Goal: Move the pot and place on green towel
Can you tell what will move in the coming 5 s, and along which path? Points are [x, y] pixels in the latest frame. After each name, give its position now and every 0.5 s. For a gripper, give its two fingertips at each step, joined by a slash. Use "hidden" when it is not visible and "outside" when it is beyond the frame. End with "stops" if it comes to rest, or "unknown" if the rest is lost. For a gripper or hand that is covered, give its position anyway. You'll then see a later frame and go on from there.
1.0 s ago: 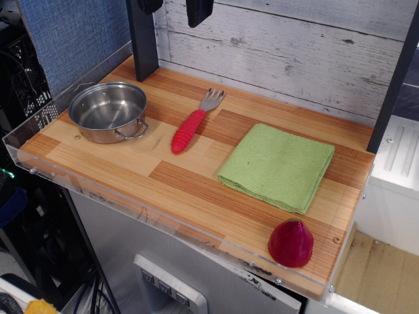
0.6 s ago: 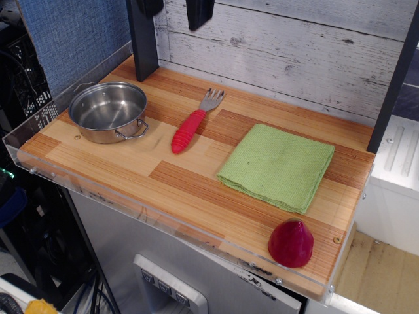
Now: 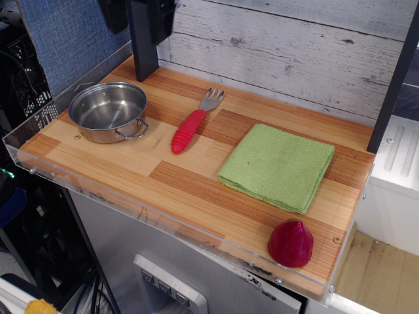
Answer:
small steel pot: [108, 112] [108, 112] [108, 112] [106, 111] [107, 101] [93, 66] [135, 66] [193, 79] [251, 92] [253, 129] [267, 150]
black robot gripper: [117, 31]/[159, 43] [127, 84]/[164, 94] [123, 100]/[159, 111] [128, 115]/[148, 122] [130, 104]/[143, 109] [116, 65]/[128, 71] [159, 69]/[172, 75] [219, 86]/[232, 91] [280, 103]/[293, 108] [281, 141]/[293, 147] [294, 167]/[305, 173]

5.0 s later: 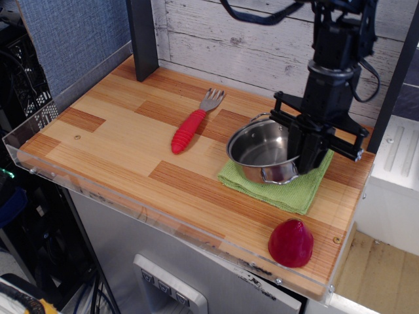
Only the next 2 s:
small steel pot: [267, 150] [272, 162] stops
black robot gripper: [294, 167]/[305, 173] [287, 177]/[307, 187] [266, 96]/[317, 118] outside outside

